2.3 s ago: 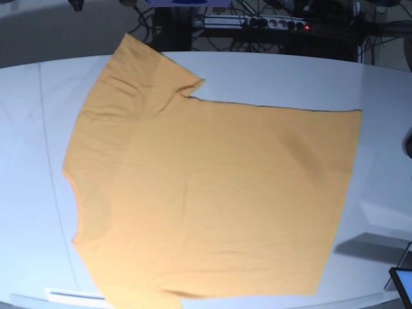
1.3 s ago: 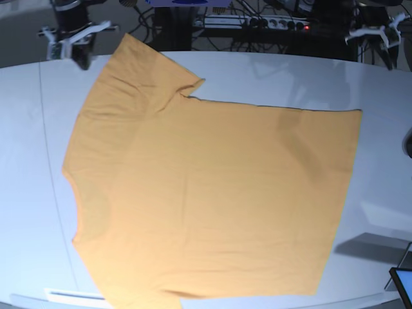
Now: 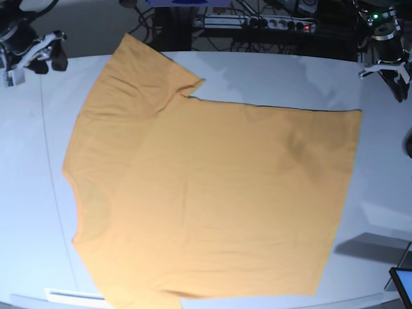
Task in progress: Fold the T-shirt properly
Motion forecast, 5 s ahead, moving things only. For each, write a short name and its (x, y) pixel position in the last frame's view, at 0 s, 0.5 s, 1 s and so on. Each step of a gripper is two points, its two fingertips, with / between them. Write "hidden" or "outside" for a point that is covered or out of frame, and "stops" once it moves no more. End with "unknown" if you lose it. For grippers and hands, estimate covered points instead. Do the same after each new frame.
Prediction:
robot's left gripper: (399, 95)/(396, 97) (399, 94)/(396, 96) (399, 95)/(396, 96) (397, 90)/(394, 91) (398, 89)/(394, 91) (398, 89)/(395, 91) (398, 93)/(395, 95) (397, 92)/(394, 94) (397, 92)/(394, 94) (397, 94)/(394, 96) (391, 82)/(383, 87)
robot's right gripper: (62, 69)/(46, 71) (98, 68)/(82, 73) (115, 64)/(101, 69) (130, 73)/(118, 77) (109, 76)/(96, 79) (112, 66)/(98, 71) (104, 71)/(89, 77) (94, 75)/(80, 78) (116, 74)/(103, 78) (118, 71)/(117, 71) (118, 72)/(118, 72)

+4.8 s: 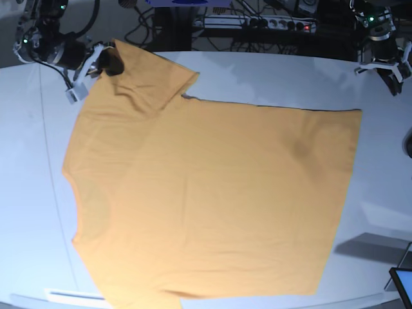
orange T-shirt: (202, 188) (202, 188) (202, 188) (202, 188) (202, 188) (202, 188) (202, 188) (202, 188) (202, 185) (207, 181) (214, 176)
robot's left gripper: (394, 89)/(391, 90) (400, 91)/(392, 97) (382, 87)/(375, 92) (382, 92)/(376, 96) (365, 113)/(357, 116) (356, 113)/(349, 116) (354, 122)/(347, 126) (339, 127)/(338, 127) (338, 120)/(338, 120) (352, 109)/(351, 109) (351, 106)/(351, 106)
robot's right gripper: (118, 72)/(118, 72) (118, 72)/(118, 72) (117, 72)/(117, 72) (116, 72)/(115, 72) (116, 72)/(115, 72) (116, 72)/(115, 72) (116, 72)/(115, 72) (116, 72)/(115, 72) (116, 72)/(115, 72) (111, 75)/(110, 75) (110, 75)/(110, 75)

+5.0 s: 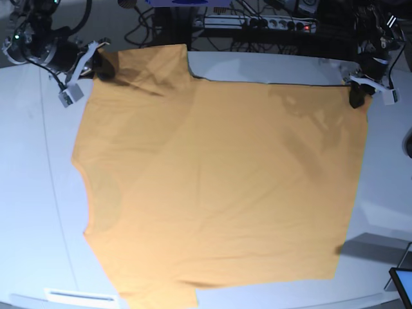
orange T-shirt: (214, 176) (219, 178) (223, 180) (228, 181) (233, 182) (238, 183) (239, 183) (243, 188) (246, 192) (246, 193) (245, 195)
robot's left gripper: (351, 106)/(351, 106) (367, 107)/(367, 107) (372, 115)/(372, 115) (382, 112)/(382, 112) (393, 111)/(392, 111) (388, 109)/(388, 109) (387, 120)/(387, 120) (410, 125)/(410, 125) (411, 129)/(411, 129) (408, 130)/(408, 130) (411, 142)/(411, 142)
robot's right gripper: (110, 75)/(110, 75) (94, 85)/(94, 85) (99, 92)/(99, 92) (102, 105)/(101, 106) (101, 121)/(100, 121) (100, 125)/(99, 125) (113, 124)/(112, 124) (114, 134)/(113, 134) (132, 143)/(131, 143) (140, 152)/(139, 153) (138, 168)/(137, 169)

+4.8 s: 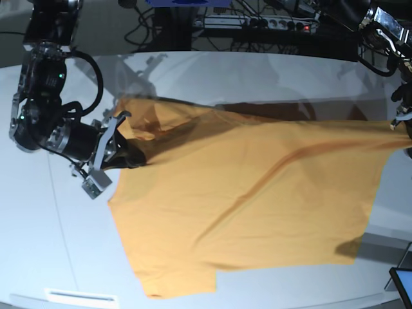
robot's left gripper: outside (404, 143)/(404, 143) (399, 158)/(399, 158) (393, 162)/(393, 163) (382, 173)/(382, 173) (383, 168)/(383, 168) (381, 171)/(381, 171) (385, 170)/(370, 179) (394, 169)/(371, 181) (388, 169)/(370, 174) (370, 151)/(370, 151)
robot's right gripper: (140, 162)/(140, 163) (138, 172)/(137, 173) (136, 181)/(135, 182) (151, 184)/(150, 184) (148, 189)/(148, 189) (140, 190)/(140, 190) (137, 188)/(137, 188) (142, 184)/(128, 192) (143, 182)/(128, 191) (146, 171)/(131, 181) (139, 164)/(139, 164)

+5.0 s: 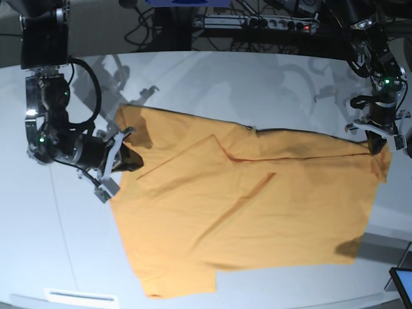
robot's left gripper: (370, 151)/(370, 151) (386, 128)/(386, 128) (390, 147)/(390, 147) (382, 141)/(381, 141) (384, 147)/(384, 147) (363, 157)/(363, 157) (364, 159)/(364, 159) (380, 143)/(380, 144) (378, 164)/(378, 164) (360, 158)/(360, 158) (352, 164)/(351, 164)
robot's right gripper: (139, 164)/(139, 164) (142, 156)/(142, 156) (142, 155)/(142, 155) (143, 150)/(142, 150) stops

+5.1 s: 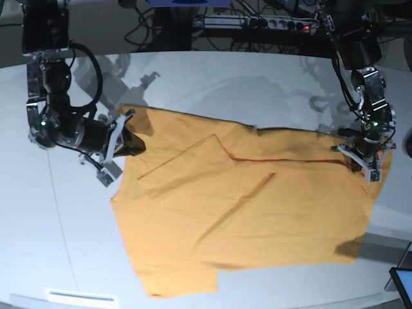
robot's left gripper: (352, 167)/(352, 167) (348, 175)/(347, 175) (341, 181)/(341, 181) (347, 192)/(347, 192) (365, 159)/(365, 159) (381, 158)/(380, 158) (380, 160)/(380, 160) (375, 163)/(375, 163) (368, 166)/(368, 166) (368, 156)/(367, 156) (367, 149)/(367, 149)
robot's right gripper: (141, 151)/(141, 151) (141, 150)/(141, 151) (141, 150)/(141, 150) (141, 150)/(140, 150) (147, 141)/(147, 141) (166, 133)/(166, 134) (163, 136)/(162, 136) (161, 146)/(161, 146) (165, 137)/(165, 137) (175, 137)/(175, 137) (174, 132)/(174, 132)

